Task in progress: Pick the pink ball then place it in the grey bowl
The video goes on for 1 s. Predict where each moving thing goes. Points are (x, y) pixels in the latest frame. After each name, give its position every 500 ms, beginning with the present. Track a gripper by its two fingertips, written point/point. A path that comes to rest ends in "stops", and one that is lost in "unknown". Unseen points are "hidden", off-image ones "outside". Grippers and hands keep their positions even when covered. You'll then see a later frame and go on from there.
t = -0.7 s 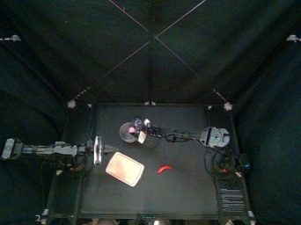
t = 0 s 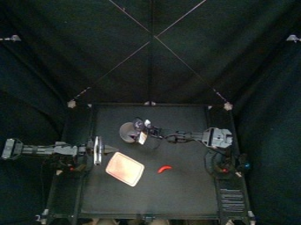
pink ball: (134, 136) (127, 136) (127, 135)
right gripper: (132, 124)/(128, 135) (149, 135)/(147, 146) (162, 142)/(161, 154)

